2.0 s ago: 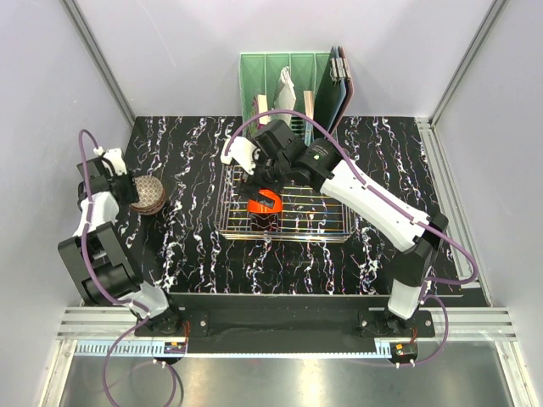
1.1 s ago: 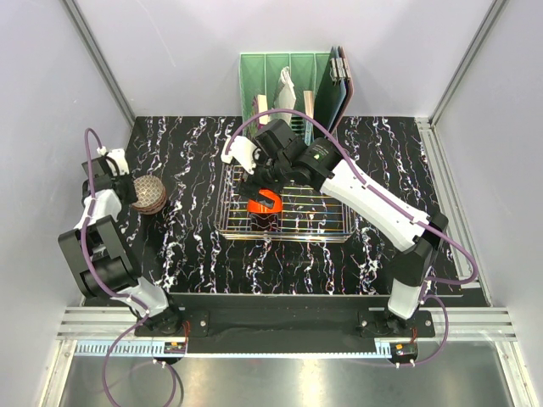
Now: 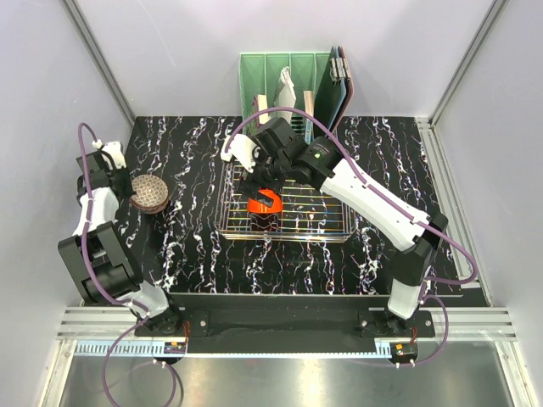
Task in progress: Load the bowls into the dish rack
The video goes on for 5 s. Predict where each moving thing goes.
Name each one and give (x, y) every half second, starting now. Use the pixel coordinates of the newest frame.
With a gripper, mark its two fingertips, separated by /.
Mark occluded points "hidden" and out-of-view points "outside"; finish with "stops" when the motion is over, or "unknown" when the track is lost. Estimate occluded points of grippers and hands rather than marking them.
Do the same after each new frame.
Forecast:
brown lattice-patterned bowl: (149, 191) (152, 189) (164, 183) (189, 178) (206, 177) (212, 179) (215, 178) stops
robot's left gripper: (130, 188)/(130, 188) (133, 186)/(133, 186) (142, 175)/(142, 175) (170, 169)/(170, 169) (190, 166)/(190, 166) (196, 165)/(196, 165) (199, 163)/(199, 163) stops
robot's right gripper: (255, 198)/(265, 167) (253, 196)/(264, 165) (241, 193)/(255, 168) (228, 183)/(244, 169) (220, 182)/(235, 176) (223, 173)/(233, 172) (223, 174)/(230, 176) (222, 173)/(227, 176) (218, 179)/(223, 182) stops

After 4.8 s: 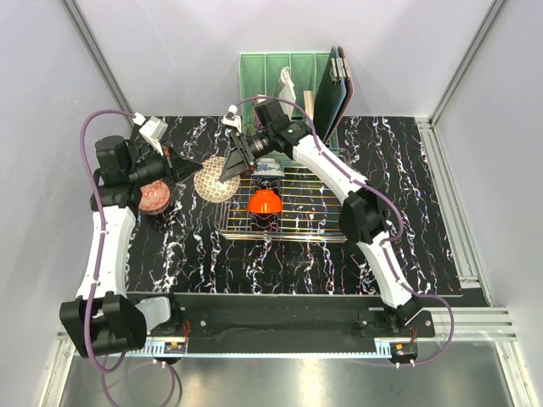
brown lattice-patterned bowl: (217, 180) (218, 184) (219, 187) (242, 178) (279, 165) (313, 167) (335, 168) (333, 171) hidden (331, 170) (331, 171)
robot's left gripper: (202, 164)/(202, 164) (201, 164)/(203, 165) (200, 164)/(204, 166) (191, 165)/(195, 167) (188, 170)/(192, 172) (188, 173)/(191, 175) (187, 175)/(191, 177) (185, 177)/(188, 179) (180, 180)/(184, 182) (178, 181)/(181, 183) (175, 183)/(179, 184)
robot's right gripper: (220, 181)/(223, 184) (220, 184)/(224, 187) (221, 187)/(228, 189) (244, 178)/(255, 177) (282, 159)/(296, 155) (311, 170)/(328, 163) (332, 169)/(349, 159) (329, 175)/(344, 163) (324, 176)/(335, 162) stops

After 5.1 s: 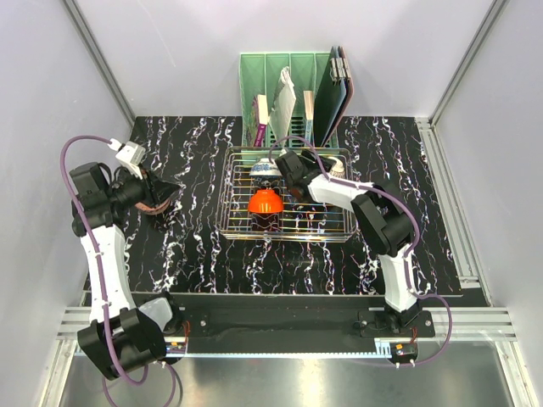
brown lattice-patterned bowl: (331, 171) (328, 175) (326, 178) hidden hidden hidden hidden hidden (324, 181) stops
robot's left gripper: (175, 183)/(179, 185) (174, 184)/(177, 186) (173, 184)/(177, 186) (172, 184)/(176, 186) (171, 186)/(175, 187) (168, 186)/(172, 187) (155, 192)/(158, 192) (144, 199)/(147, 199) (134, 207)/(140, 205) (121, 201)/(134, 196) (122, 199)/(134, 195)
robot's right gripper: (327, 177)/(334, 162) (324, 188)/(335, 169) (321, 194)/(333, 172) (318, 198)/(329, 174) (310, 204)/(321, 179) (316, 200)/(327, 176) (317, 191)/(328, 167) (313, 193)/(327, 169) (311, 192)/(327, 166) (311, 195)/(328, 169) (310, 196)/(326, 171)

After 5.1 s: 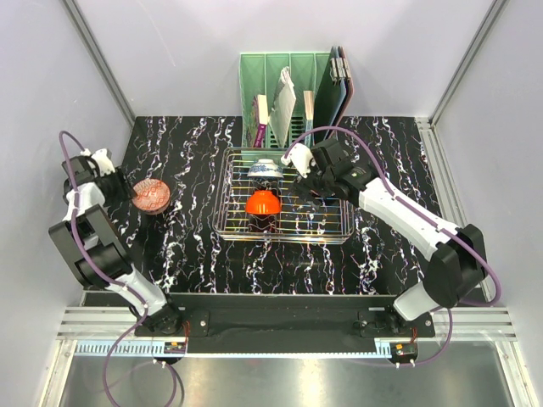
bowl with red patterned inside and blue zigzag outside: (151, 196) (151, 196) (152, 194) (151, 189) (159, 177) (198, 176) (231, 189) (243, 191) (247, 190) stops
robot's left gripper: (123, 198)/(135, 194) (131, 195)/(142, 192) (135, 193)/(136, 193) (135, 193)/(135, 193) (131, 172)/(131, 172) (184, 165)/(184, 165) (227, 175)/(227, 175) (237, 175)/(237, 175) (242, 174)/(242, 174) stops
robot's right gripper: (310, 197)/(326, 172) (309, 197)/(325, 173) (309, 197)/(325, 173) (309, 196)/(325, 172) (301, 186)/(320, 162) (265, 183)/(278, 166) (257, 186)/(264, 183) (255, 186)/(260, 187) (255, 186)/(259, 189) (257, 191)/(261, 195) (256, 185)/(258, 193)

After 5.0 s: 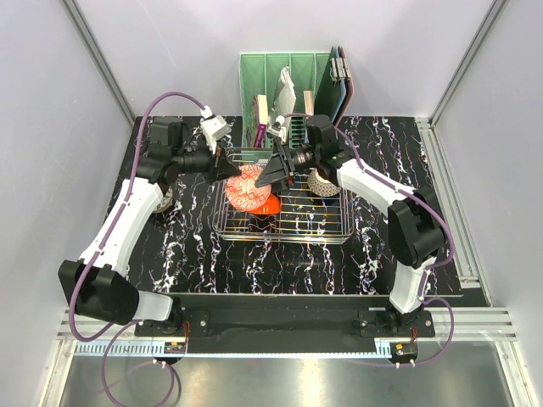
bowl with red patterned inside and blue zigzag outside: (248, 187) (248, 185) (248, 185) (263, 182) (283, 178) (326, 192) (334, 199) (331, 206) (325, 210) (320, 211) (316, 212)
robot's left gripper: (241, 171)/(241, 171) (241, 168)/(241, 168) (241, 167)/(241, 168) (232, 159)/(244, 172) (197, 155)/(216, 168) (157, 175)/(183, 182) (141, 186)/(168, 189) (134, 188)/(161, 191) (130, 189)/(157, 193) stops
robot's right gripper: (256, 185)/(258, 193) (255, 182)/(256, 190) (255, 181)/(256, 189) (258, 184)/(260, 191) (283, 179)/(296, 176) (321, 196)/(338, 187) (328, 210)/(345, 196) (325, 210)/(339, 195) (320, 212)/(332, 196) (316, 216)/(326, 199) (310, 221)/(323, 202)

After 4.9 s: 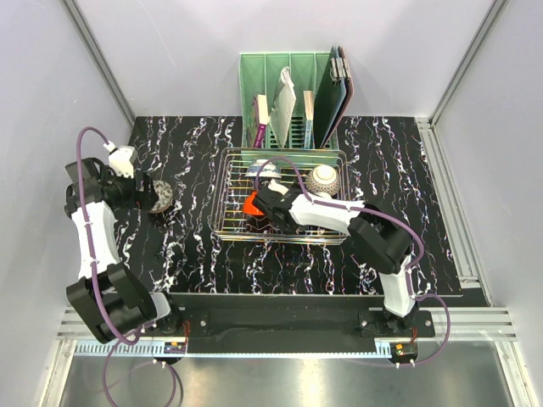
brown lattice-patterned bowl: (323, 181) (321, 184) (320, 189) (320, 191) (320, 191) hidden hidden (320, 192) stops
bowl with red patterned inside and blue zigzag outside: (317, 210) (315, 217) (312, 225) (311, 228) (311, 228) (317, 233) stops
grey floral bowl: (155, 197) (155, 197) (155, 197) (155, 197) (155, 197) (155, 197) (155, 197) (155, 197) (156, 200) (161, 201) (167, 197)
wire dish rack: (281, 196) (277, 199) (276, 205) stops
orange bowl: (260, 203) (255, 206) (254, 211) stops
robot's left gripper: (130, 192)/(157, 197) (130, 192)/(157, 197) (130, 191)/(157, 195) (126, 194)/(152, 193) (119, 193)/(147, 193) (116, 198)/(143, 197) (117, 204)/(144, 202) (119, 209)/(145, 207) (123, 205)/(145, 205) (134, 201)/(153, 201) (154, 192)/(154, 192)
robot's right gripper: (313, 217)/(323, 200) (301, 228)/(316, 205) (295, 236)/(309, 212) (289, 236)/(304, 212) (294, 208)/(300, 200) (301, 224)/(307, 216) (305, 234)/(319, 215) (299, 215)/(316, 190) stops

